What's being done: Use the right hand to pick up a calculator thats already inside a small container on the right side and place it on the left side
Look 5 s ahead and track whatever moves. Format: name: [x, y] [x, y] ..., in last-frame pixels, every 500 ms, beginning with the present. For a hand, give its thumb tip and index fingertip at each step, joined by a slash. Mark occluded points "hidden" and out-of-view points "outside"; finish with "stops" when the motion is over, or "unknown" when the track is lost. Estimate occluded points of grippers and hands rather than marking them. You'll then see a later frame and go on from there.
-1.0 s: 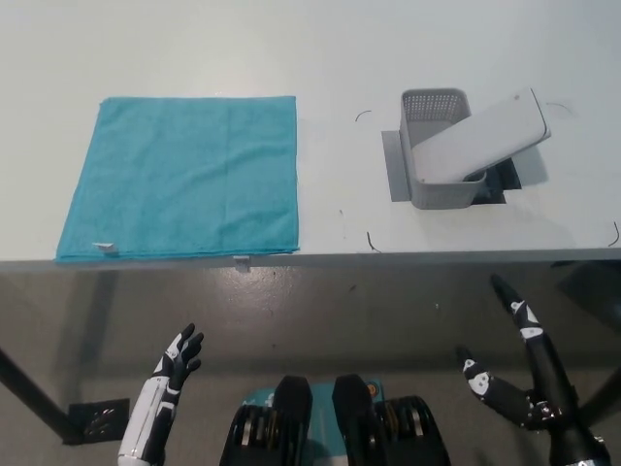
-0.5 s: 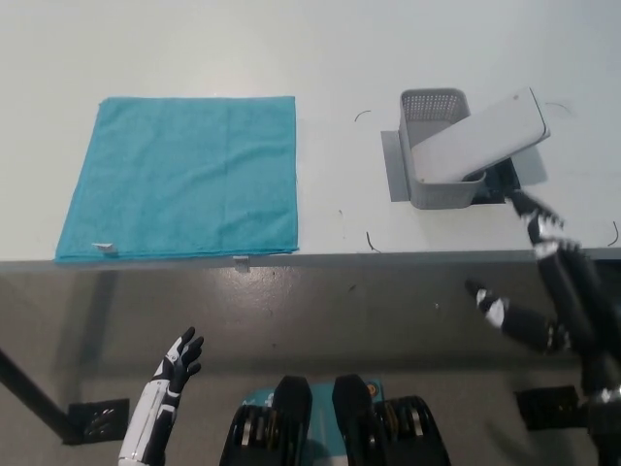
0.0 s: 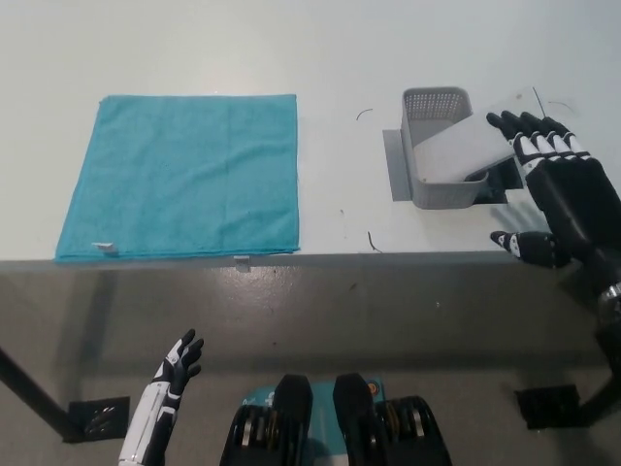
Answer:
light grey calculator: [482, 137] [482, 137] [482, 137] [482, 137] [484, 137] [491, 135] [497, 137] [502, 124] [521, 94] [546, 68] [520, 22]
left robot hand: [199, 368]/[193, 330] [200, 369]/[194, 332] [201, 372]/[196, 334] [202, 373]/[196, 336] [202, 375]/[196, 337] [201, 380]/[195, 341] [202, 381]/[197, 343] [204, 381]/[199, 342] [204, 380]/[199, 341] [205, 375]/[200, 337] [206, 374]/[200, 336]
right robot hand: [492, 236]/[488, 116] [519, 225]/[490, 123] [530, 212]/[497, 115] [523, 197]/[487, 104] [514, 180]/[480, 103] [510, 166]/[493, 111] [513, 163]/[511, 115] [512, 155]/[520, 105] [504, 125]/[545, 88] [513, 91]/[560, 71] [506, 30]/[549, 24]

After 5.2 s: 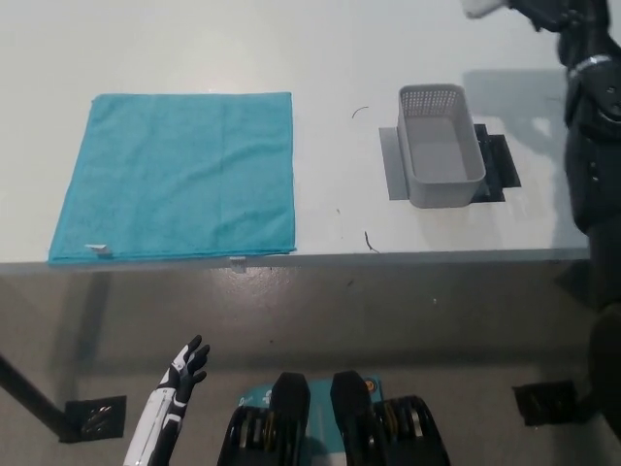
light grey calculator: [500, 0] [363, 6] [265, 51] [234, 94] [256, 121] [272, 134] stops
left robot hand: [206, 374]/[200, 336] [203, 372]/[199, 335] [206, 370]/[203, 333] [215, 368]/[214, 332] [224, 366]/[226, 330] [227, 361]/[231, 325] [228, 361]/[233, 326] [228, 365]/[233, 329] [227, 369]/[233, 333] [228, 365]/[233, 329] [231, 333]/[236, 297]
right robot hand: [500, 0]/[540, 0] [356, 10]/[395, 2] [247, 73]/[286, 50] [214, 127]/[251, 98] [219, 146]/[245, 103] [222, 156]/[246, 95] [234, 133]/[263, 49] [298, 171]/[332, 75] [378, 265]/[420, 165] [407, 345]/[466, 230] [458, 369]/[533, 235]

